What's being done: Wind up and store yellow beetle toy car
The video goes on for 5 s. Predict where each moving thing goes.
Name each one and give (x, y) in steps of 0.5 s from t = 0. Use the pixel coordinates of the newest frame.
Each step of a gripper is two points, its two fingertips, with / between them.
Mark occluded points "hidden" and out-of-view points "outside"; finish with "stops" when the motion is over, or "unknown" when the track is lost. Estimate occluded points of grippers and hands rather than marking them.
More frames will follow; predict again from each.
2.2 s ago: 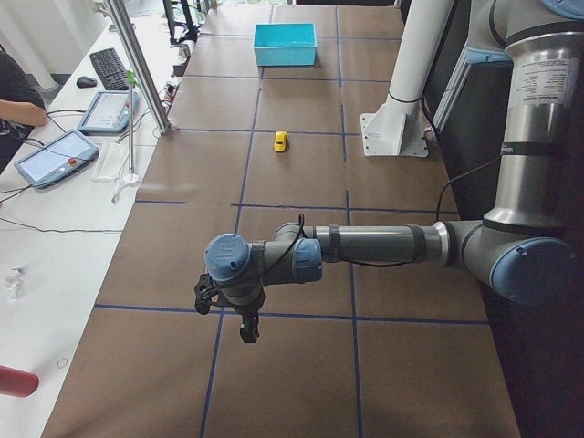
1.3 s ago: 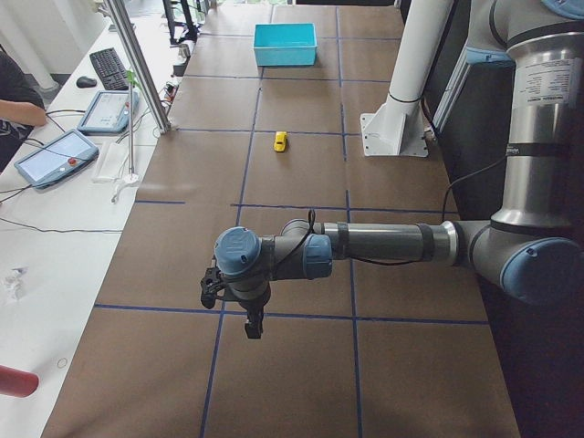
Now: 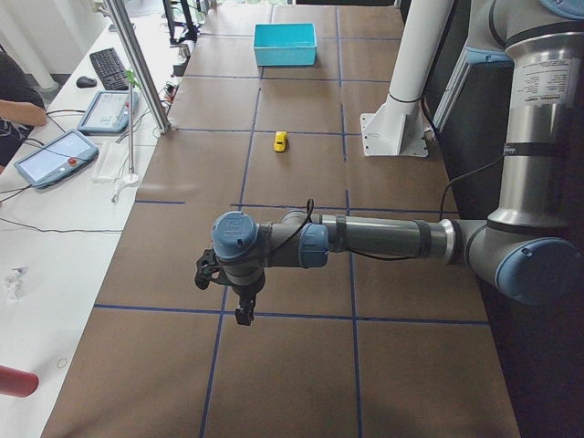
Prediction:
robot's left gripper: (250, 317)/(258, 284) (229, 273)/(244, 245) (221, 209)/(242, 191) (235, 174)/(258, 163) (250, 146)/(272, 139) (273, 127)/(295, 122) (283, 118)/(304, 113) (280, 119)/(301, 116) (270, 124)/(291, 125) (273, 129)/(293, 131) (274, 132)/(294, 134)

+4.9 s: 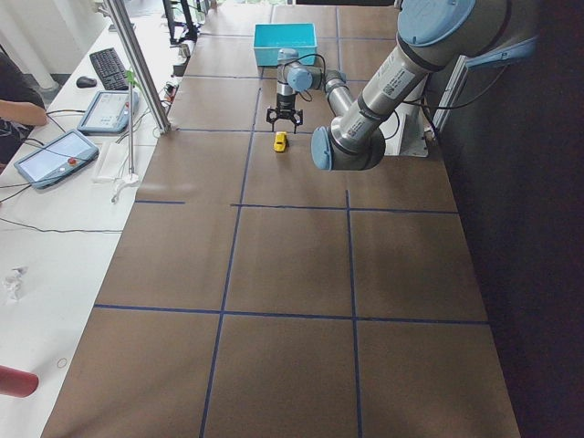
yellow beetle toy car: (280, 141) (280, 141) (280, 141) (280, 141) (280, 138) (279, 136) (279, 133) (281, 127) (282, 121) (282, 122) (282, 127)
robot's left gripper: (274, 131)/(294, 133) (273, 133)/(293, 135) (272, 133)/(292, 135) (273, 134)/(291, 136) (274, 135)/(289, 137) (276, 136)/(287, 137) (276, 124)/(286, 126) (277, 113)/(287, 114) (277, 110)/(288, 111) (278, 113)/(289, 114) (277, 120)/(288, 121)

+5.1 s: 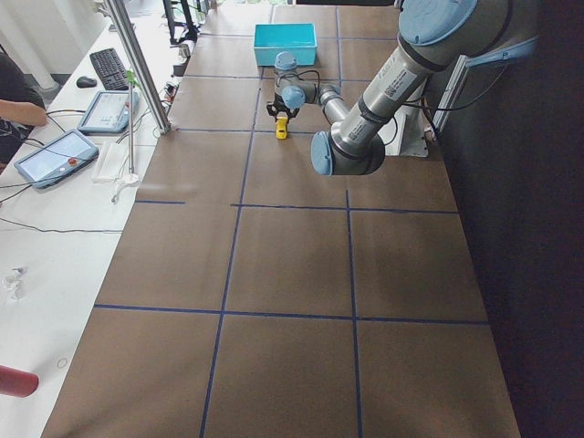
yellow beetle toy car: (282, 128) (280, 137) (277, 146) (277, 125) (278, 87) (278, 72) stops
robot's left gripper: (277, 121)/(288, 122) (273, 131)/(284, 132) (272, 140)/(283, 141) (272, 150)/(292, 153) (277, 159)/(298, 163) (271, 166)/(294, 169) (258, 193)/(284, 191) (248, 250)/(273, 236) (260, 274)/(272, 245) (274, 299)/(279, 266) (283, 312)/(286, 277)
robot's right gripper: outside outside outside outside outside outside outside outside (288, 3)/outside (286, 12)/(279, 3) (288, 27)/(275, 19)

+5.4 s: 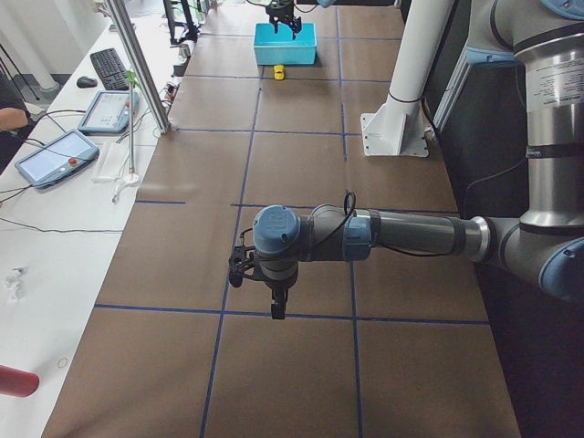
yellow beetle toy car: (278, 72) (278, 72) (278, 72) (278, 72) (278, 72) (278, 72) (279, 72) (279, 72) (280, 59) (280, 45) (284, 29)
robot's left gripper: (280, 312)/(284, 278) (274, 313)/(278, 280) (273, 315)/(278, 281) (275, 316)/(280, 283) (277, 327)/(279, 293) (276, 331)/(278, 296) stops
robot's right gripper: (293, 42)/(277, 36) (294, 50)/(277, 48) (292, 57)/(274, 57) (289, 63)/(272, 63) (287, 68)/(270, 68) (286, 70)/(269, 70) (288, 72)/(271, 73) (286, 74)/(275, 75) (285, 71)/(276, 72) (285, 53)/(277, 54) (288, 30)/(279, 30)

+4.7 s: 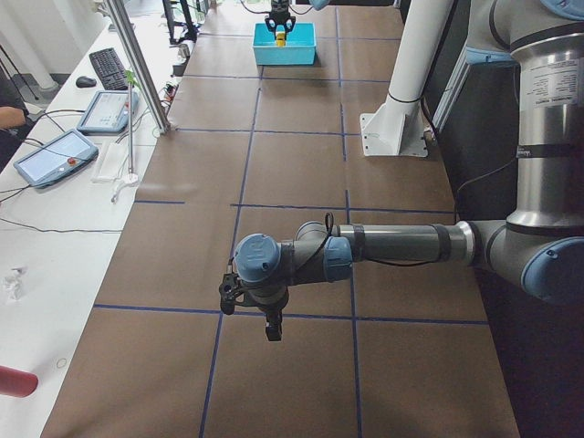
yellow beetle toy car: (280, 38) (286, 21) (285, 27) (283, 34) hidden hidden hidden hidden hidden hidden hidden
robot's right gripper: (286, 43)/(277, 43) (291, 25)/(283, 25) (291, 29)/(283, 29) (287, 38)/(279, 37) (290, 48)/(282, 48) (292, 53)/(284, 54) (295, 53)/(285, 53) (295, 43)/(279, 43) (291, 21)/(276, 17) (292, 9)/(284, 2) (296, 2)/outside

